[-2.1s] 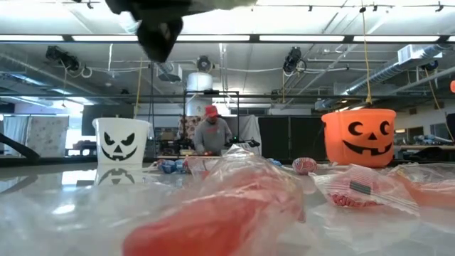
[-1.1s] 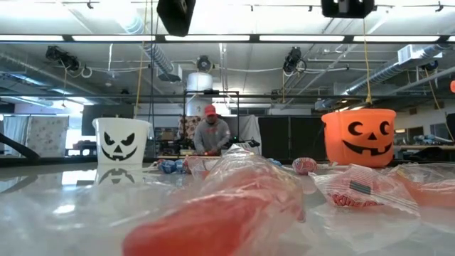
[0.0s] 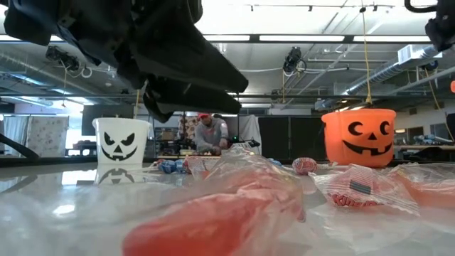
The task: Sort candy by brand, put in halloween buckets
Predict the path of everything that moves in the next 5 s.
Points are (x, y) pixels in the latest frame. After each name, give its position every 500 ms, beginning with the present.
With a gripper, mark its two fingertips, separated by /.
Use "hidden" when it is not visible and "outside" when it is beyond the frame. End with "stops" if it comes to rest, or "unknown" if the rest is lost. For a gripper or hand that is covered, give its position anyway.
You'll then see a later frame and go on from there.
red candy in clear wrapper: (208, 169) (212, 169) (262, 143) hidden hidden hidden hidden hidden hidden hidden hidden
red candy in printed wrapper: (363, 190) (363, 190) (363, 190) (363, 190) (363, 190) (363, 190) (363, 190) (363, 190) (363, 186) (366, 136) (370, 88)
robot's left gripper: (239, 108)/(245, 86) (228, 161)/(229, 152) (240, 176)/(241, 176) outside outside outside (300, 58)/(303, 25) (329, 86)/(340, 67) (313, 113)/(311, 104) (356, 200)/(365, 213) (351, 83)/(351, 82)
robot's right gripper: outside outside outside/(429, 14) outside outside outside outside outside outside outside outside

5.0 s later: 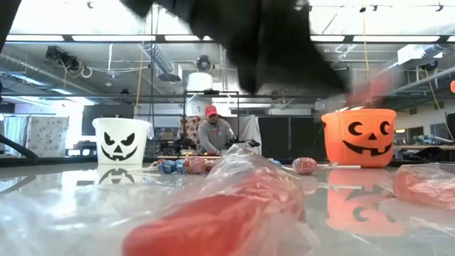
red candy in printed wrapper: (370, 88) hidden hidden (425, 23) hidden hidden hidden hidden hidden hidden hidden
red candy in clear wrapper: (217, 212) (217, 212) (217, 212) (217, 212) (217, 212) (217, 212) (217, 212) (217, 212) (217, 212) (218, 216) (220, 222)
robot's left gripper: (350, 103)/(350, 102) outside outside outside outside (310, 10)/outside outside outside outside (163, 21)/(164, 5) (139, 93)/(138, 81)
robot's right gripper: outside outside outside outside outside outside outside outside outside/(370, 29) (405, 24)/(389, 68) (434, 200)/(411, 198)

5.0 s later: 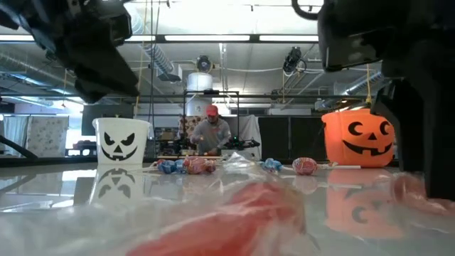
orange-red candy in clear wrapper: (425, 192) (408, 77) hidden hidden hidden hidden hidden hidden hidden hidden hidden
red candy in clear wrapper: (220, 222) (217, 212) (217, 212) (217, 212) (217, 212) (217, 212) (217, 212) (217, 212) (205, 212) hidden hidden
robot's left gripper: (139, 93)/(138, 81) (138, 96)/(137, 85) (138, 97)/(137, 85) (139, 97)/(140, 85) (139, 97)/(140, 85) (139, 97)/(140, 85) (137, 97)/(138, 85) (133, 98)/(132, 86) (132, 100)/(132, 88) (133, 100)/(133, 88) (127, 114)/(128, 105)
robot's right gripper: (434, 200)/(411, 198) (405, 93)/(404, 93) outside outside outside outside (433, 12)/(410, 42) (323, 46)/(283, 76) (319, 176)/(225, 181) (242, 75)/(241, 77) outside

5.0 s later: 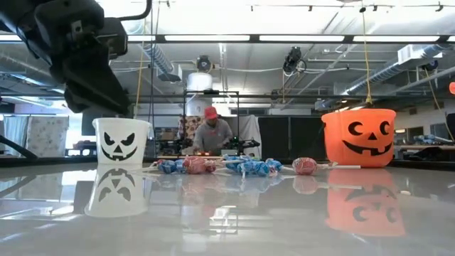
small blue lollipop: (246, 161) (246, 161) (246, 161) (246, 161) (246, 161) (246, 161) (246, 161) (246, 161) (246, 161) (246, 161) (239, 149)
robot's left gripper: (127, 114)/(128, 105) (138, 103)/(139, 92) (141, 100)/(144, 90) (140, 101)/(144, 90) (151, 89)/(156, 77) (173, 76)/(178, 65) (176, 77)/(180, 71) (166, 100)/(168, 96) (159, 105)/(161, 102) (166, 100)/(169, 96) (166, 100)/(170, 95)
robot's right gripper: outside outside outside outside outside outside (279, 27)/(283, 45) (209, 112)/(220, 124) (246, 141)/(260, 145) (243, 161)/(261, 167) (249, 165)/(257, 168)

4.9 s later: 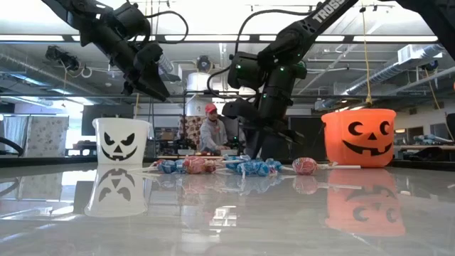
small blue lollipop: (246, 161) (211, 100) (204, 63) (204, 61) (202, 61) (181, 78) (146, 101) (125, 110) (125, 117) hidden hidden
white Halloween bucket: (122, 141) (122, 141) (122, 141) (122, 141) (122, 141) (121, 141) (115, 141) (112, 141) (113, 141) (117, 141) (130, 140)
robot's left gripper: (165, 100)/(169, 96) (181, 84)/(183, 75) (194, 68)/(195, 50) (209, 67)/(209, 50) (210, 59)/(210, 58) (174, 85)/(174, 84) (128, 120)/(129, 120) (127, 101)/(128, 101) (119, 124)/(121, 124) (125, 133)/(135, 130) (152, 125)/(162, 118)
robot's right gripper: (249, 166)/(260, 170) (208, 97)/(215, 106) (205, 54)/(209, 63) (202, 46)/(206, 55) (202, 45)/(206, 54) (204, 52)/(212, 68) (204, 112)/(214, 122) (201, 127)/(210, 136) (203, 147)/(209, 151) (206, 150)/(211, 153) (200, 150)/(205, 151)

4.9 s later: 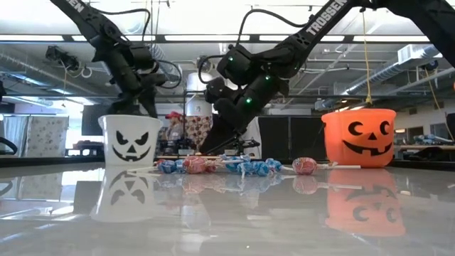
small blue lollipop: hidden hidden hidden hidden (193, 96) (190, 86) (188, 83) (165, 93) (136, 106) hidden hidden
small red lollipop: (155, 165) (155, 165) (155, 165) (155, 165) (155, 165) (155, 165) (155, 165) (155, 165) (155, 165) (155, 164) (158, 156)
robot's left gripper: (146, 127)/(156, 121) (162, 94)/(170, 88) (168, 86)/(176, 80) (170, 85)/(177, 79) (174, 85)/(174, 76) (184, 82)/(183, 77) (178, 82)/(177, 81) (163, 91)/(163, 91) (125, 103)/(125, 103) (116, 108)/(119, 108) (134, 95)/(138, 92)
robot's right gripper: (201, 150)/(205, 152) (211, 158)/(217, 160) (200, 163)/(205, 165) (205, 166)/(205, 167) (199, 112)/(199, 112) (200, 88)/(200, 88) (197, 85)/(197, 86) (195, 87)/(200, 92) (175, 145)/(178, 146) (174, 168)/(177, 166) (176, 170)/(177, 170)

